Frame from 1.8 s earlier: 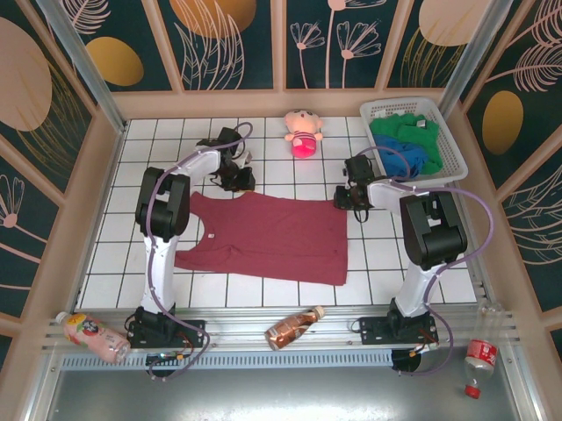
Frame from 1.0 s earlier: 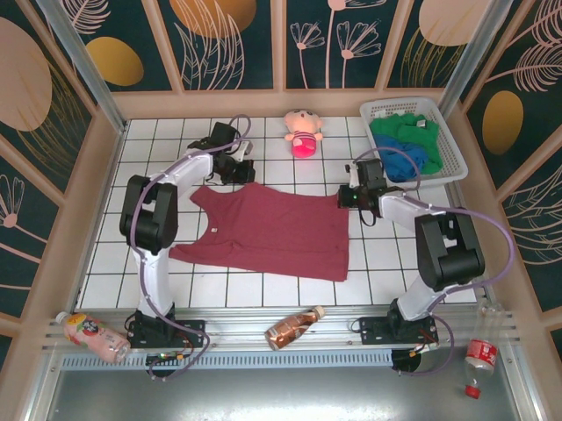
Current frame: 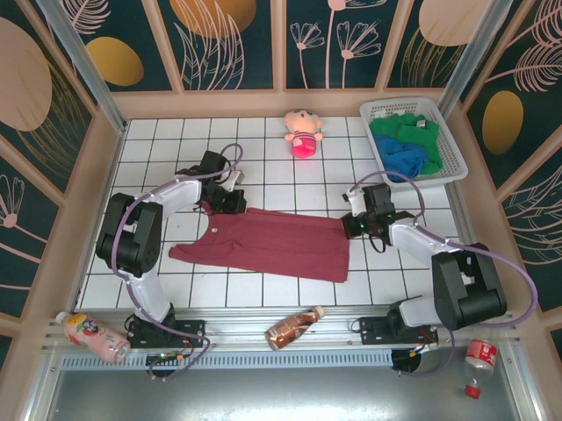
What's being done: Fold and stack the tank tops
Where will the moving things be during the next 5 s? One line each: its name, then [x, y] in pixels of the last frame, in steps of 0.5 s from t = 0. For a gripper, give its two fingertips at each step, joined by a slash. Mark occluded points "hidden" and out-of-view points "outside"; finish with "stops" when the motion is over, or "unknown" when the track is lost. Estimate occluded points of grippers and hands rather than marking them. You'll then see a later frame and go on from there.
robot's left gripper: [243, 210]/[244, 210] [241, 220]/[242, 220] [240, 213]/[242, 213] [232, 225]/[243, 225] [205, 193]/[222, 192] [197, 190]/[211, 189] [204, 193]/[204, 193] [201, 201]/[201, 201] [189, 210]/[191, 210] [187, 207]/[201, 207] [214, 213]/[229, 211]
robot's right gripper: [345, 222]/[346, 222] [342, 231]/[342, 231] [343, 227]/[343, 227] [342, 241]/[346, 237] [340, 231]/[351, 223] [332, 231]/[342, 223] [330, 237]/[339, 230] [330, 240]/[339, 233] [333, 240]/[342, 233] [330, 237]/[339, 228] [320, 234]/[327, 225]

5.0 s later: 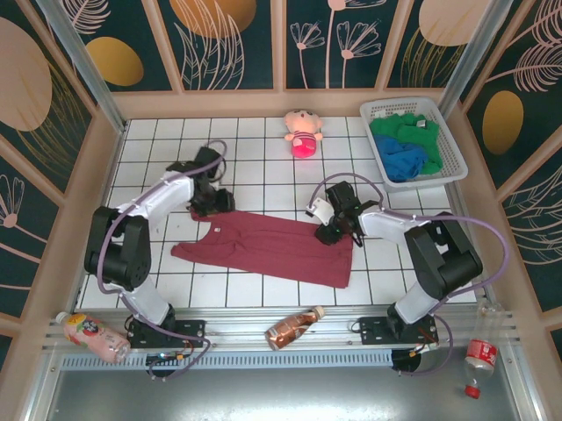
maroon tank top: [270, 247] [263, 236] [256, 225] [249, 212] [248, 208] [253, 217] [253, 215] [250, 208] stops
robot's left gripper: [213, 212]/[228, 209] [224, 214]/[234, 213] [232, 167]/[243, 168] [228, 160]/[245, 162] [201, 163]/[222, 165] [194, 193]/[215, 195] [201, 189]/[222, 189] [189, 182]/[213, 181] [185, 191]/[209, 188] [204, 221]/[224, 217] [231, 224]/[251, 223]
robot's right gripper: [320, 234]/[327, 225] [318, 247]/[323, 238] [290, 257]/[293, 247] [273, 263]/[275, 248] [265, 274]/[264, 259] [268, 269]/[268, 268] [279, 257]/[279, 256] [255, 214]/[255, 213] [250, 208]/[250, 203] [245, 196]/[248, 187] [272, 189]/[278, 181]

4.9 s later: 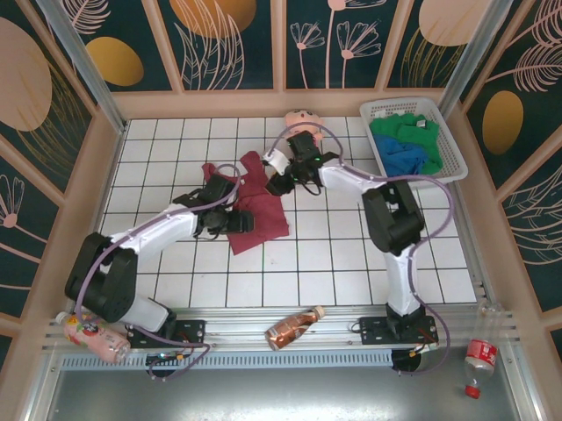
maroon tank top: [249, 207] [249, 207] [249, 207] [249, 207] [249, 208] [249, 208] [248, 213] [254, 243] [251, 240] [252, 234] [252, 228]
robot's left gripper: [228, 226]/[248, 224] [235, 215]/[248, 216] [229, 207]/[237, 209] [208, 195]/[219, 198] [209, 185]/[227, 187] [231, 216]/[246, 216] [221, 196]/[239, 196] [220, 183]/[240, 185] [221, 188]/[240, 190] [196, 180]/[218, 180] [196, 193]/[216, 190]
robot's right gripper: [266, 187]/[272, 178] [276, 220]/[282, 214] [269, 228]/[274, 223] [271, 238]/[275, 233] [263, 246]/[266, 233] [262, 246]/[261, 233] [258, 249]/[258, 246] [264, 276]/[264, 274] [248, 246]/[248, 244] [250, 219]/[251, 217] [251, 206]/[252, 202]

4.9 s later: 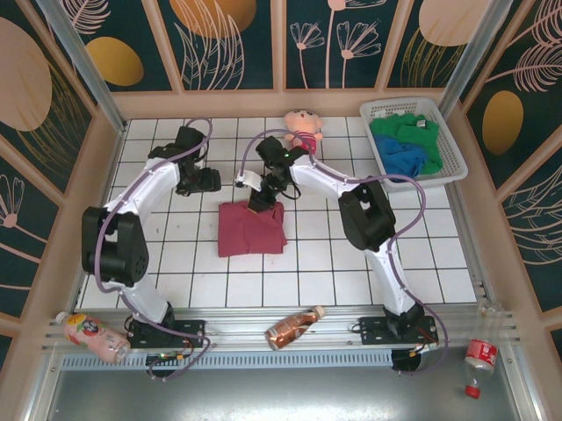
maroon tank top: [252, 228] [251, 227] [251, 227] [249, 223] [244, 205] [237, 185] [219, 157] [213, 147] stops
blue tank top: [400, 158] [400, 158] [400, 158] [400, 158] [400, 158] [400, 158] [400, 158] [400, 158] [400, 158] [404, 147] [409, 107]
robot's left gripper: [193, 188]/[214, 186] [222, 214]/[237, 210] [219, 223]/[230, 222] [211, 220]/[228, 218] [223, 232]/[228, 230] [210, 182]/[212, 182] [187, 153]/[190, 152] [174, 156]/[192, 154] [193, 170]/[213, 165] [219, 191]/[236, 184] [221, 176]/[238, 169]
robot's right gripper: [249, 209]/[250, 206] [260, 208]/[263, 199] [264, 229]/[267, 223] [270, 231]/[276, 224] [278, 220]/[286, 213] [293, 208]/[303, 202] [339, 172]/[353, 169] [379, 148]/[398, 148] [399, 152]/[417, 153] [412, 141]/[413, 141] [437, 72]/[438, 72]

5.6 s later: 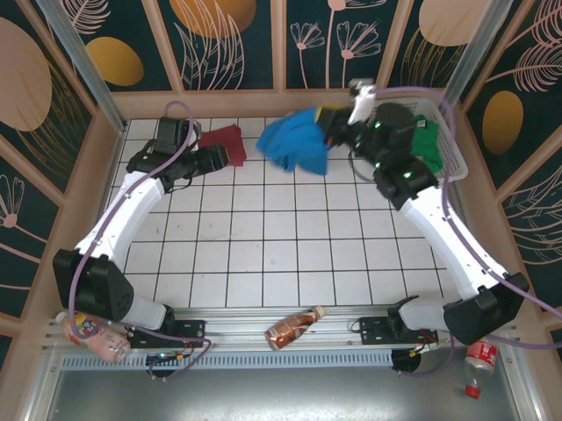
blue tank top: [297, 139] [280, 234] [280, 234] [279, 232] [278, 230] [286, 182] [293, 165] [294, 190] [259, 204] [252, 208] [252, 208]
robot's left gripper: [202, 163]/[223, 157] [208, 204]/[227, 198] [227, 244]/[244, 239] [235, 252]/[244, 250] [236, 241]/[237, 241] [222, 160]/[222, 160] [180, 152]/[181, 152] [248, 207]/[248, 206] [220, 242]/[220, 242] [204, 235]/[222, 228] [214, 257]/[232, 255]
robot's right gripper: [321, 108]/[322, 107] [321, 215]/[325, 217] [316, 220]/[329, 219] [283, 256]/[296, 247] [284, 239]/[284, 239] [335, 150]/[335, 150] [371, 101]/[371, 101] [321, 99]/[322, 99] [231, 148]/[231, 148] [268, 167]/[279, 162] [282, 244]/[294, 240]

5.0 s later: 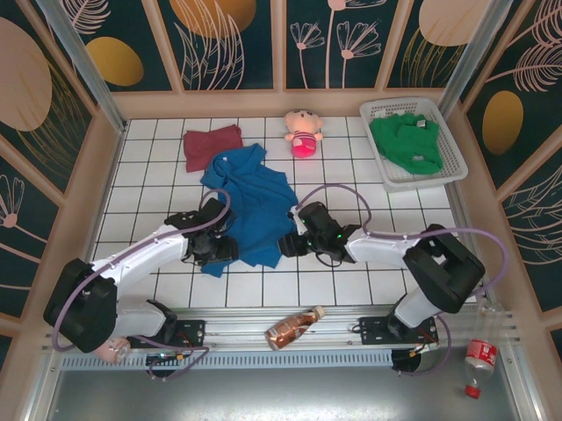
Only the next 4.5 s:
blue tank top: [252, 208] [252, 208] [252, 208] [252, 207] [272, 172] [283, 134] [271, 117] [271, 173] [273, 215] [271, 213]
robot's left gripper: [215, 257]/[232, 255] [214, 265]/[224, 265] [216, 252]/[217, 252] [207, 240]/[207, 240] [223, 156]/[223, 156] [193, 75]/[194, 75] [190, 59]/[191, 59] [212, 215]/[212, 215] [215, 227]/[215, 227] [201, 229]/[214, 220]
robot's right gripper: [282, 244]/[294, 240] [277, 249]/[288, 244] [267, 262]/[277, 255] [272, 258]/[272, 258] [337, 166]/[337, 166] [376, 75]/[376, 75] [351, 60]/[351, 60] [329, 190]/[329, 190] [293, 214]/[295, 214] [295, 204]/[304, 201]

